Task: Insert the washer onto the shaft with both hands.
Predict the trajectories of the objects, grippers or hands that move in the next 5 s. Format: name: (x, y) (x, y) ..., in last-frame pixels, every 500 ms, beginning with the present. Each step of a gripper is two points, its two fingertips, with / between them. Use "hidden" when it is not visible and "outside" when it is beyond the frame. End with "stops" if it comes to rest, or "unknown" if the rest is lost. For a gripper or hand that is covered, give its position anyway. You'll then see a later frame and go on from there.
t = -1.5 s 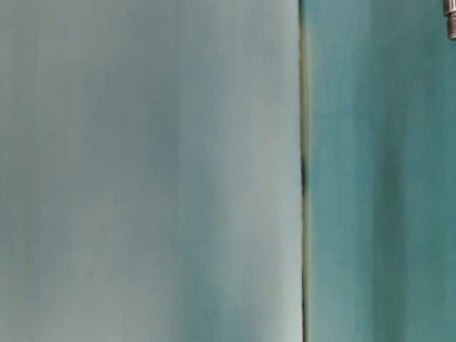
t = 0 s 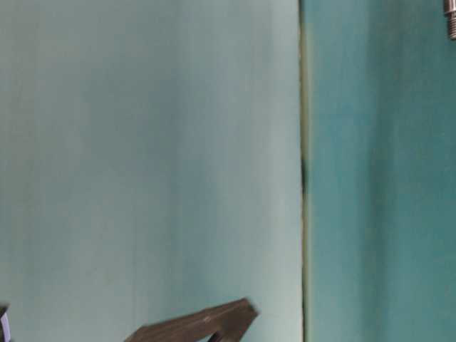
left gripper: (254, 308)/(249, 304) (306, 291)/(301, 287) (357, 274)/(353, 270) (396, 279)/(369, 266) (432, 283)/(398, 264) (455, 278)/(440, 262) (455, 275)/(449, 261) (455, 272)/(455, 260) (455, 271)/(455, 259) (455, 270)/(455, 261) (455, 268)/(455, 265)
right gripper: outside outside outside outside (408, 0)/(376, 1) (438, 0)/(407, 2) (455, 0)/(436, 0) (455, 0)/(446, 0) (455, 0)/(448, 0) (455, 0)/(449, 0) (455, 0)/(452, 0)

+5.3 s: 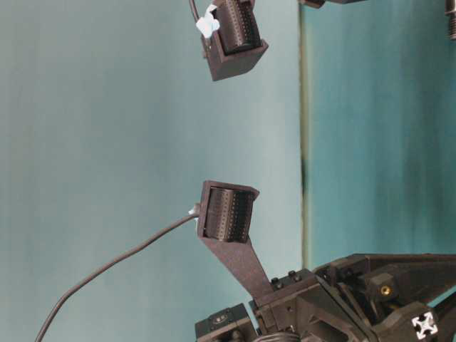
threaded metal shaft: (453, 6) (453, 6) (453, 6) (448, 7) (426, 10) (404, 14) (375, 25) (374, 39) (379, 57) (386, 70) (393, 72)
silver ring washer: hidden hidden hidden hidden hidden (375, 223) (321, 216) (305, 202) (328, 185) (344, 165) (345, 142)
left gripper: (455, 269)/(455, 266) (455, 270)/(455, 266) (455, 270)/(455, 267) (450, 267)/(449, 263) (423, 250)/(417, 246) (395, 232)/(384, 229) (327, 216)/(318, 215) (307, 199)/(304, 204) (331, 181)/(327, 186) (347, 161)/(344, 166) (348, 137)/(345, 143)
right gripper: (455, 0)/(455, 0) (455, 0)/(455, 0) (455, 0)/(455, 0) (452, 0)/(451, 0) (431, 0)/(428, 0) (410, 0)/(405, 0) (386, 1)/(379, 3) (390, 14)/(382, 16) (400, 32)/(390, 33) (411, 47)/(399, 46) (418, 50)/(406, 48)

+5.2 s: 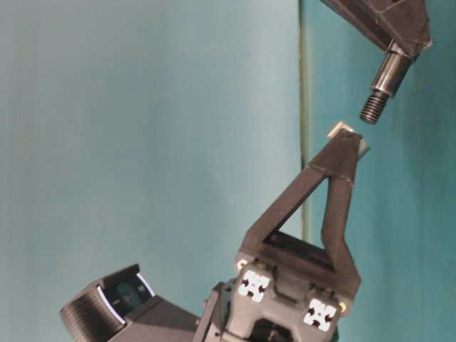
threaded metal shaft: (392, 74) (385, 80) (383, 85) (374, 89) (365, 93) (361, 95) (378, 88) (378, 90) (379, 91) (383, 93) (390, 91)
silver ring washer: (348, 140) (360, 129) (363, 118) (363, 106) (363, 95) (361, 90) (380, 83) (376, 85) (378, 85) (386, 85) (392, 85)
left gripper: (351, 134)/(347, 141) (363, 122)/(359, 130) (367, 112)/(363, 119) (366, 99)/(362, 107) (366, 85)/(361, 94) (365, 80)/(361, 89) (387, 69)/(380, 78) (401, 58)/(373, 84) (413, 73)/(375, 97) (386, 174)/(359, 177) (327, 257)/(309, 244)
right gripper: (418, 53)/(405, 51) (412, 58)/(399, 56) (408, 63)/(395, 61) (398, 69)/(387, 67) (389, 76)/(379, 73) (384, 80)/(375, 75) (403, 73)/(393, 71) (401, 72)/(391, 71) (400, 73)/(390, 71) (406, 71)/(395, 70) (412, 71)/(401, 69)

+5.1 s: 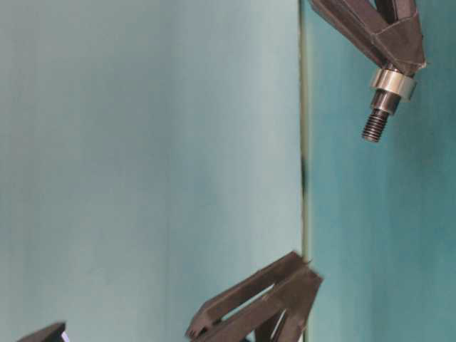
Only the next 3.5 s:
silver ring washer: (393, 85) (395, 84) (401, 82) stops

